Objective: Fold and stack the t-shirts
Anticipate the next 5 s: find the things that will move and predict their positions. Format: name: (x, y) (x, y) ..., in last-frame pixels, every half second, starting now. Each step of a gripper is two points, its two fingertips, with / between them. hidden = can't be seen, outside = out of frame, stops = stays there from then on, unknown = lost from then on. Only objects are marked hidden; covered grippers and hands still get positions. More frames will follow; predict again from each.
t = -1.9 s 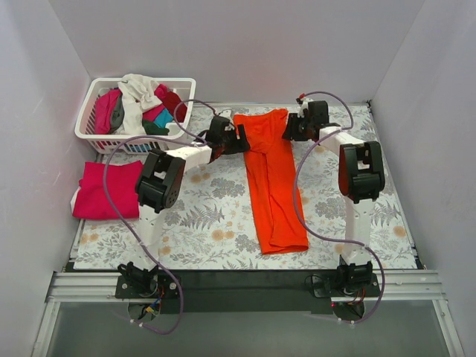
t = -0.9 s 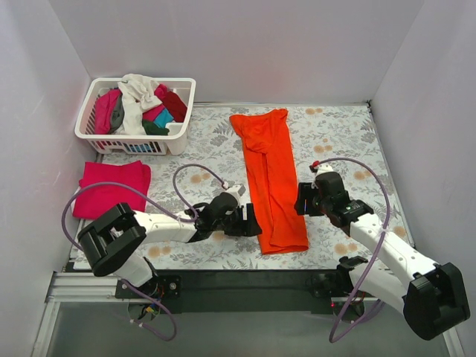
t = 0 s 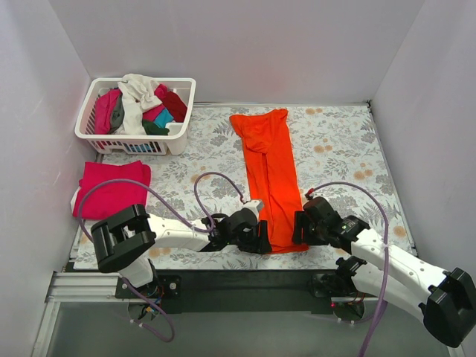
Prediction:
orange t-shirt: (271, 178) (271, 178) (269, 181) (263, 193) (263, 199) (264, 190) (264, 181) (264, 177) stops
robot's left gripper: (260, 248)/(271, 250) (260, 247)/(265, 248) (257, 250)/(259, 250) (238, 263)/(241, 263) (237, 269)/(240, 269) (240, 233)/(243, 233) (242, 194)/(245, 194) (244, 181)/(246, 181) (238, 174)/(247, 173) (245, 181)/(258, 180) (254, 213)/(266, 214)
robot's right gripper: (293, 239)/(308, 239) (297, 243)/(306, 243) (295, 248)/(297, 247) (281, 262)/(283, 262) (277, 279)/(279, 278) (276, 236)/(279, 235) (282, 201)/(284, 201) (281, 189)/(283, 189) (278, 183)/(290, 180) (276, 176)/(292, 173) (270, 194)/(282, 191)

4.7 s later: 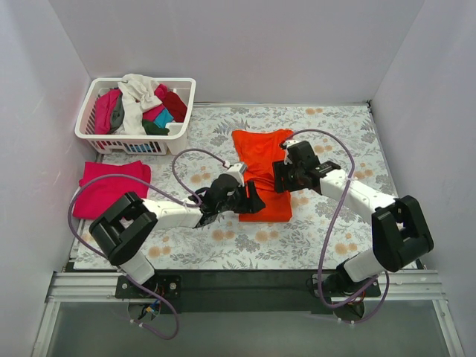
orange t-shirt: (264, 176) (264, 176) (264, 176) (263, 177) (261, 179) (261, 179) (261, 179) (262, 184) (264, 189) (264, 202) (264, 217)
robot's left gripper: (253, 204)/(265, 204) (254, 213)/(266, 214) (254, 214)/(265, 216) (249, 216)/(262, 218) (244, 208)/(258, 210) (227, 222)/(241, 221) (229, 225)/(243, 224) (235, 225)/(241, 224) (239, 231)/(242, 231) (236, 251)/(238, 252) (237, 263)/(239, 263)
robot's right gripper: (275, 189)/(288, 186) (266, 197)/(278, 194) (264, 169)/(278, 167) (274, 170)/(291, 168) (275, 210)/(290, 208) (276, 219)/(290, 219) (279, 220)/(289, 220) (279, 222)/(283, 222) (280, 230)/(282, 229) (284, 253)/(285, 253) (284, 267)/(286, 267)

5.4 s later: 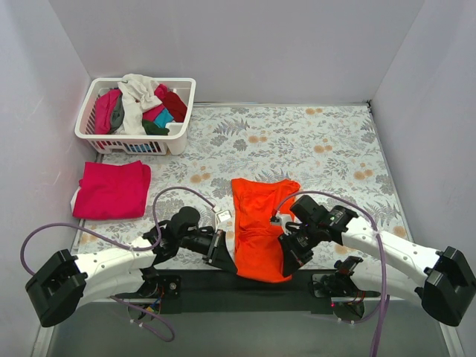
orange t-shirt: (263, 228) (262, 226) (261, 224) (260, 222) (261, 218) (262, 217) (263, 216) (264, 213) stops
robot's left gripper: (237, 271)/(238, 271) (237, 269)/(237, 270) (238, 258)/(239, 258) (246, 231)/(248, 232) (245, 214)/(246, 214) (246, 204)/(247, 204) (245, 200)/(247, 200) (245, 193)/(246, 192) (231, 175)/(242, 172) (227, 203)/(239, 199) (224, 214)/(237, 209)
robot's right gripper: (283, 276)/(284, 275) (282, 280)/(283, 279) (277, 260)/(278, 259) (279, 240)/(281, 239) (282, 223)/(284, 222) (286, 211)/(288, 210) (285, 208)/(287, 207) (286, 202)/(289, 202) (287, 177)/(310, 172) (287, 209)/(307, 207) (289, 219)/(298, 219)

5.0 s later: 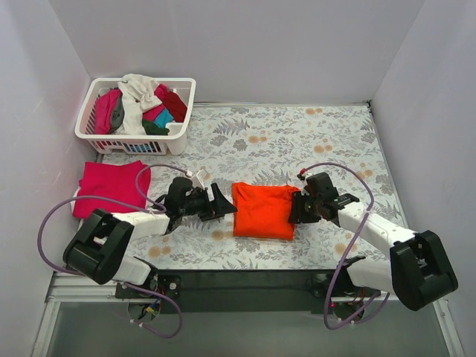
orange t-shirt: (265, 211) (265, 211) (264, 211) (256, 206) (237, 193) (212, 186) (190, 181) (197, 195) (203, 203) stops
robot's left gripper: (224, 215)/(237, 210) (234, 219)/(246, 215) (250, 220)/(261, 217) (252, 216)/(255, 215) (222, 199)/(226, 200) (204, 187)/(208, 188) (181, 177)/(185, 178) (190, 203)/(193, 202) (192, 214)/(196, 211) (180, 224)/(197, 210) (170, 224)/(186, 207)
robot's right gripper: (289, 220)/(297, 219) (290, 220)/(294, 220) (286, 219)/(288, 218) (283, 217)/(287, 217) (283, 173)/(301, 171) (294, 140)/(311, 138) (291, 140)/(306, 137) (260, 165)/(271, 161) (231, 198)/(240, 193) (219, 201)/(229, 195) (215, 193)/(225, 186)

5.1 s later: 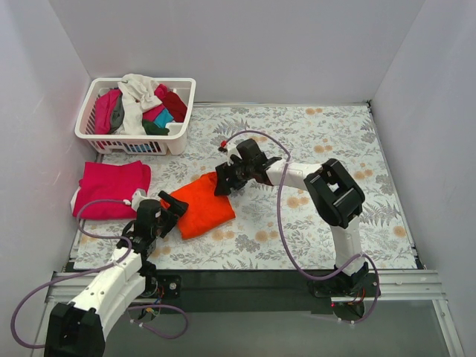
orange t-shirt: (203, 205) (203, 206) (200, 200) (189, 187) (163, 183) (141, 178) (126, 173) (121, 176) (119, 183) stops
robot's left gripper: (172, 222)/(186, 204) (179, 212)/(192, 196) (189, 209)/(192, 207) (183, 181)/(187, 179) (160, 173)/(165, 172) (133, 162)/(137, 160) (115, 163)/(119, 161) (104, 170)/(108, 168) (78, 177)/(103, 163) (101, 151)/(129, 137) (143, 158)/(165, 147)
robot's right gripper: (215, 194)/(225, 187) (213, 196)/(223, 190) (212, 198)/(221, 192) (258, 160)/(269, 157) (274, 147)/(285, 143) (275, 153)/(285, 149) (276, 152)/(286, 149) (276, 153)/(286, 150) (276, 154)/(286, 150) (277, 159)/(287, 156) (286, 166)/(299, 162)

